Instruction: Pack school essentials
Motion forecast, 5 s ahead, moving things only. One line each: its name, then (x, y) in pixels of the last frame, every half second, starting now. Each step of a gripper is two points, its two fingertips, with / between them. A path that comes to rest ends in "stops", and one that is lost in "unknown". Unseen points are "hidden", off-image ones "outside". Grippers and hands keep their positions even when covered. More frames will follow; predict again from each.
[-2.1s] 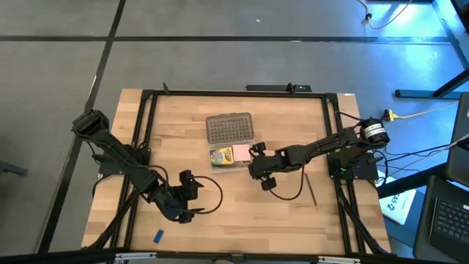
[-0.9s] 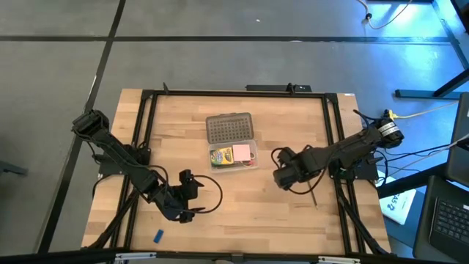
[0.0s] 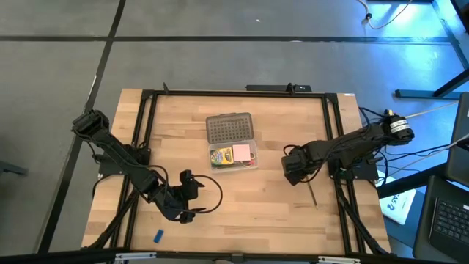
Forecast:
pencil: (311, 189) (311, 189) (312, 189) (313, 188) (308, 183) (282, 172) (259, 168) (239, 166) (234, 166) stops
robot's right gripper: (301, 173)/(306, 170) (304, 172)/(309, 169) (303, 173)/(308, 170) (303, 172)/(306, 170) (296, 168)/(297, 167) (270, 161)/(270, 160) (241, 160)/(241, 158) (231, 162)/(230, 159) stops

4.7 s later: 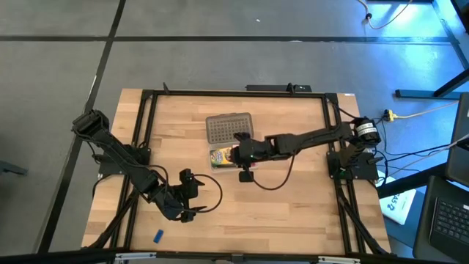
robot's left gripper: (205, 186)/(206, 206) (205, 186)/(206, 206) (205, 185)/(207, 206) (205, 183)/(208, 204) (205, 183)/(207, 204) (186, 204)/(192, 220) (160, 220)/(172, 232) (153, 220)/(166, 234) (151, 227)/(165, 241) stops
robot's right gripper: (230, 160)/(230, 158) (230, 162)/(230, 159) (231, 161)/(231, 159) (231, 164)/(231, 157) (231, 164)/(230, 156) (234, 177)/(232, 169) (238, 190)/(234, 182) (235, 189)/(233, 180) (235, 185)/(233, 177) stops

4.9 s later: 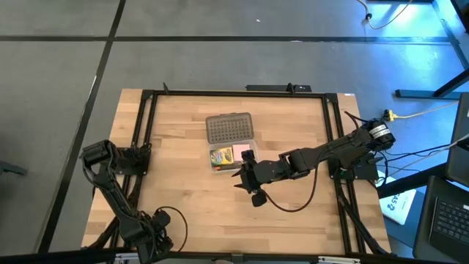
robot's left gripper: (153, 228)/(166, 242) (153, 228)/(165, 241) (152, 230)/(162, 239) (154, 233)/(159, 238) (156, 234)/(159, 237) (160, 233)/(162, 235) (178, 224)/(180, 226) (203, 193)/(204, 196) (221, 165)/(221, 168) stops
robot's right gripper: (235, 185)/(233, 177) (235, 185)/(233, 177) (235, 185)/(233, 177) (235, 185)/(233, 177) (235, 185)/(233, 177) (239, 183)/(237, 174) (250, 180)/(248, 171) stops

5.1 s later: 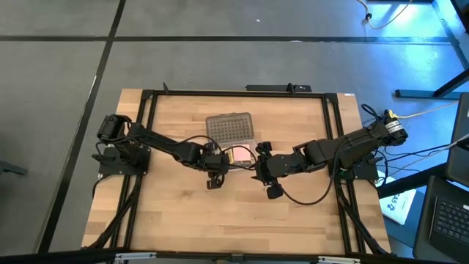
robot's left gripper: (221, 166)/(221, 169) (221, 164)/(221, 170) (214, 153)/(215, 159) (214, 153)/(215, 158) (216, 154)/(216, 159) stops
robot's right gripper: (252, 177)/(250, 168) (252, 174)/(251, 165) (258, 147)/(258, 139) (260, 126)/(261, 119) (255, 118)/(258, 112) (257, 117)/(260, 111) (250, 120)/(252, 115) (248, 121)/(250, 115) (248, 122)/(249, 116) (246, 125)/(246, 119) (244, 127)/(244, 121)

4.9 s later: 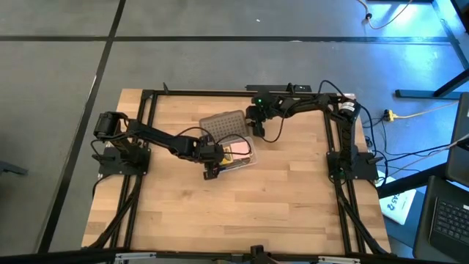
pencil: (232, 164) (231, 168) (231, 172) (230, 175) (229, 175) (230, 175) (231, 176) (232, 178) (234, 179) (236, 179) (238, 180)
blue eraser: (221, 169) (220, 174) (219, 179) (218, 183) (218, 184) (218, 184) (218, 184) (219, 185) (221, 185) (224, 186) (226, 187)
plastic pencil box with gray lid: (227, 142) (225, 145) (223, 149) (221, 153) (220, 155) (221, 155) (222, 155) (226, 156) (229, 157) stops
yellow crayon box: (220, 156) (220, 160) (219, 164) (219, 168) (218, 167) (218, 167) (220, 167) (222, 168) (224, 169) (226, 169) (228, 170)
pink sticky note pad: (240, 150) (239, 153) (238, 156) (237, 159) (237, 159) (237, 159) (238, 160) (242, 162) (244, 164) stops
robot's left gripper: (216, 156)/(217, 162) (216, 161)/(216, 167) (217, 165)/(217, 170) (216, 163)/(216, 169) (184, 154)/(186, 160) (185, 149)/(187, 154) (192, 148)/(194, 153) (197, 148)/(199, 153) (200, 149)/(202, 154) stops
robot's right gripper: (245, 126)/(245, 120) (243, 129)/(242, 123) (238, 132)/(237, 126) (237, 132)/(236, 126) (237, 132)/(236, 125) (240, 129)/(239, 122) (241, 132)/(240, 126) (244, 131)/(243, 125) stops

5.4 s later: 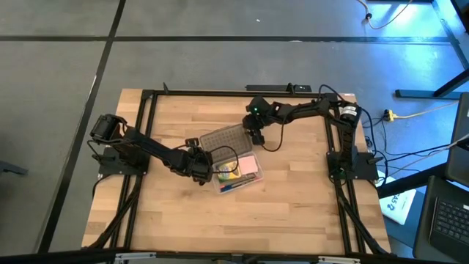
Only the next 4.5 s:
pencil: (239, 180) (235, 182) (230, 190) (228, 193) (227, 195) hidden hidden hidden hidden hidden
blue eraser: (226, 188) (223, 188) (217, 194) (214, 197) (213, 199) hidden hidden hidden hidden hidden
plastic pencil box with gray lid: (231, 158) (229, 159) (227, 166) (226, 170) (226, 175) (227, 183) (227, 186) (226, 186) (226, 186) (223, 173)
yellow crayon box: (228, 171) (226, 172) (221, 178) (219, 182) (218, 184) hidden hidden hidden hidden hidden
pink sticky note pad: (248, 165) (246, 166) (243, 174) (240, 179) (240, 181) hidden hidden hidden hidden hidden
robot's left gripper: (204, 151)/(205, 157) (201, 151)/(202, 157) (201, 153)/(202, 159) (197, 154)/(199, 160) (189, 155)/(191, 161) (187, 155)/(190, 161) (191, 163)/(194, 169) (205, 178)/(207, 185) (211, 187)/(212, 193) (211, 174)/(212, 180)
robot's right gripper: (243, 135)/(241, 129) (240, 134)/(239, 128) (241, 140)/(238, 134) (240, 146)/(237, 140) (240, 149)/(236, 143) (240, 165)/(236, 159) (242, 185)/(237, 178) (240, 191)/(236, 184) (238, 192)/(235, 185) (235, 176)/(234, 168)

